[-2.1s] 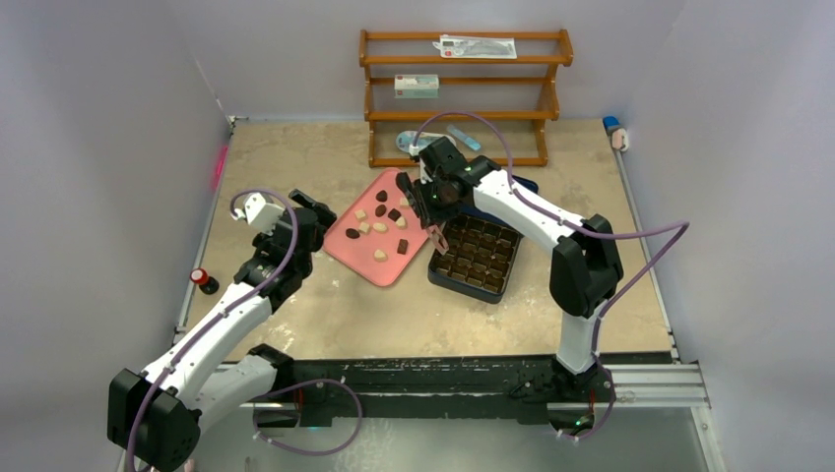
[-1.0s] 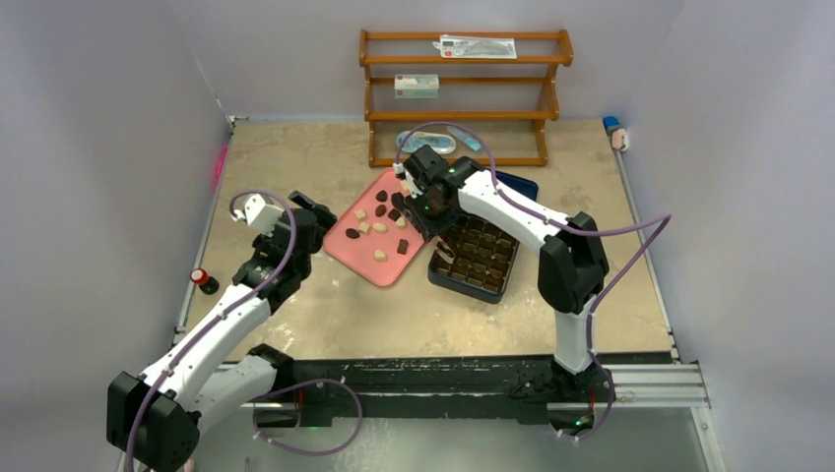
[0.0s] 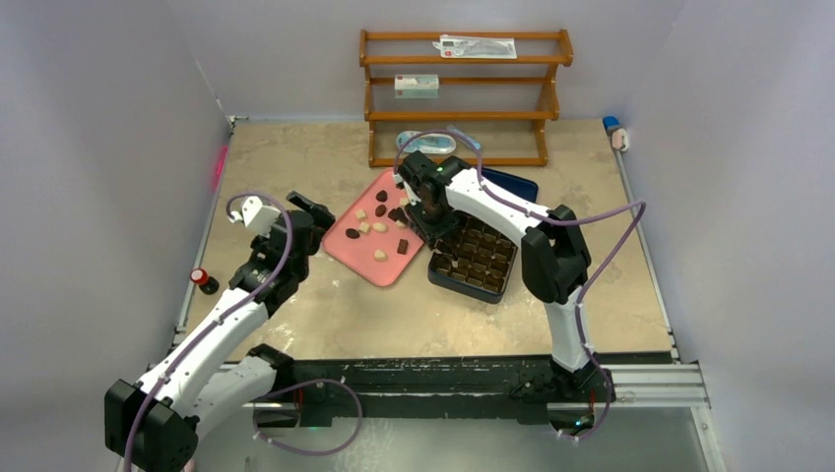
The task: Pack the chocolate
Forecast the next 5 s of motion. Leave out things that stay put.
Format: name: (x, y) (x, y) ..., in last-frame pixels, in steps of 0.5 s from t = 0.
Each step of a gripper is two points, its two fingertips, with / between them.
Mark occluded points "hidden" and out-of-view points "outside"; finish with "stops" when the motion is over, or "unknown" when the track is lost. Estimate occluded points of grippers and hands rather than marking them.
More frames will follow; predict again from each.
black-tipped metal tongs: (423, 236) (421, 238) (419, 241) (416, 244) (413, 245) stops
robot's right gripper: (433, 246)/(441, 241) (430, 250)/(438, 244) (426, 253)/(435, 246) (423, 256)/(432, 249) (419, 254)/(428, 247) (419, 255)/(428, 248) (419, 260)/(428, 252) stops

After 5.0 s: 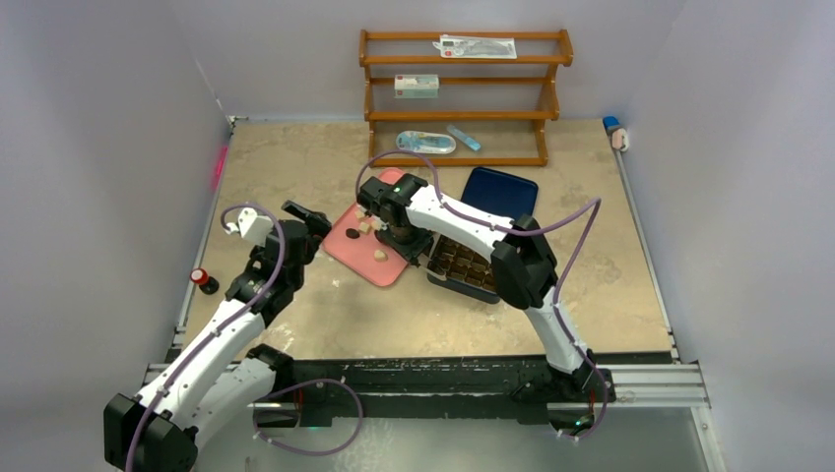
black-tipped metal tongs: (408, 249) (410, 249) (408, 244) (408, 245) (408, 246) (409, 245) (411, 244) (413, 244) (415, 240) (421, 240) (434, 239)
robot's right gripper: (419, 262)/(426, 255) (421, 260)/(427, 254) (416, 252)/(422, 246) (414, 261)/(424, 251) (416, 259)/(425, 250) (418, 256)/(425, 249) (419, 256)/(425, 250) (419, 252)/(425, 246) (420, 246)/(426, 240) (429, 248)/(436, 242) (443, 248)/(450, 242)

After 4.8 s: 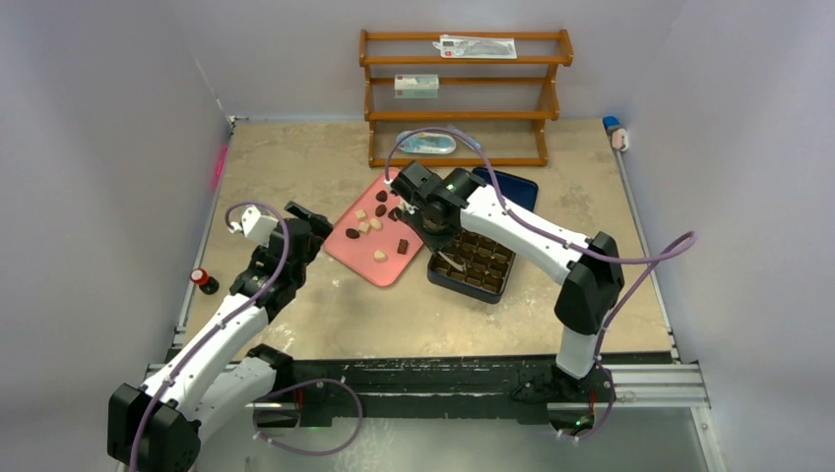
black-tipped metal tongs: (427, 240) (446, 237) (457, 239) (468, 240) (475, 241) (475, 241) (476, 241) (476, 241) (476, 241) (476, 239) (471, 231)
robot's right gripper: (436, 247)/(443, 241) (454, 245)/(461, 239) (479, 243)/(487, 239) (482, 252)/(490, 248) stops

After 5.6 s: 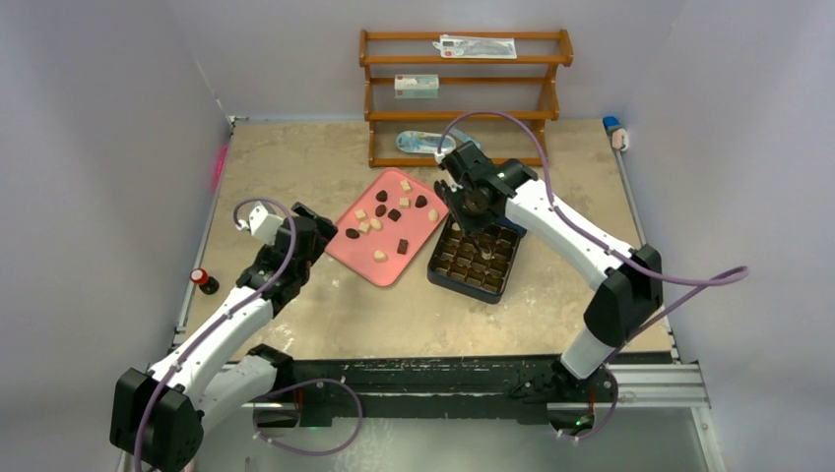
black-tipped metal tongs: (465, 222) (438, 224) (426, 226) (422, 228) (417, 229) (413, 229) (415, 231) (417, 231) (419, 228) (422, 234) (424, 241)
robot's right gripper: (465, 231)/(473, 227) (437, 232)/(444, 228) (429, 237)/(438, 231) (426, 240)/(435, 233) (423, 240)/(433, 234) (421, 241)/(429, 236) (425, 243)/(431, 238) (425, 240)/(431, 235) (425, 237)/(431, 232) (431, 244)/(437, 239) (429, 250)/(438, 243)

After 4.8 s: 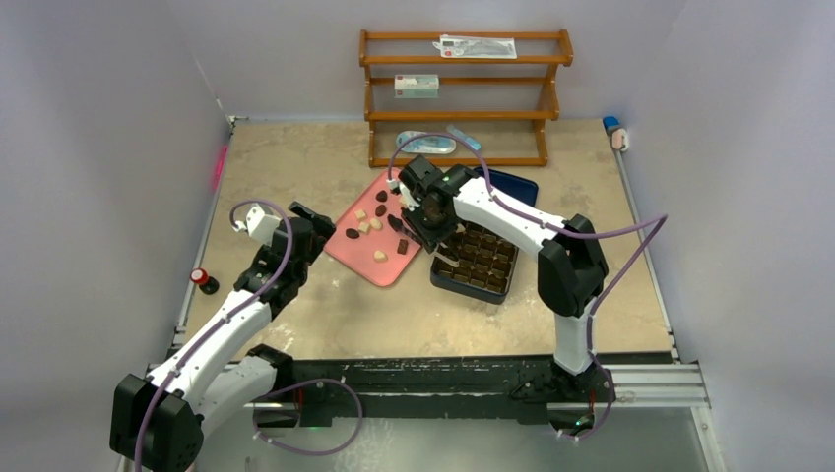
dark square chocolate: (397, 224) (397, 224) (395, 226) (395, 225) (395, 223) (395, 217) (405, 209) (425, 205) (455, 211) (474, 221) (479, 227)
black-tipped metal tongs: (424, 240) (424, 242) (423, 245) (423, 242) (423, 239) (423, 236) (433, 235) (453, 236) (478, 243) (492, 251) (494, 255)
robot's right gripper: (430, 249)/(439, 242) (429, 251)/(438, 243) (429, 255)/(438, 248) (427, 251)/(436, 245) (428, 251)/(435, 246) (429, 245)/(435, 240) (432, 242)/(439, 237) (457, 247)/(464, 243) (491, 252)/(499, 249) (492, 257)/(500, 255) (493, 262)/(501, 260)

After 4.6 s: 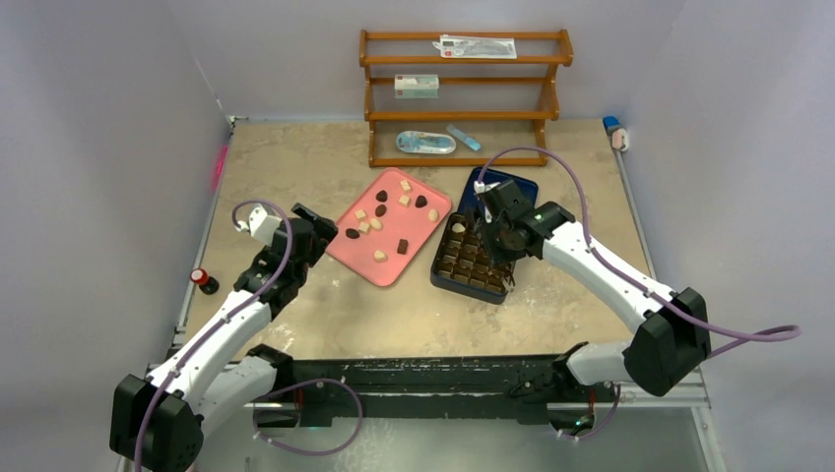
black-tipped metal tongs: (494, 253) (494, 255) (494, 256) (494, 256) (494, 256) (494, 256) (494, 255) (494, 251) (486, 245) (471, 237) (456, 230)
robot's right gripper: (492, 260)/(500, 257) (493, 263)/(501, 260) (493, 263)/(501, 260) (494, 263)/(502, 260) (493, 263)/(501, 261) (492, 264)/(501, 261) (493, 263)/(502, 260) (493, 263)/(503, 260) (486, 246)/(494, 243) (459, 228)/(466, 225) (442, 228)/(449, 225)

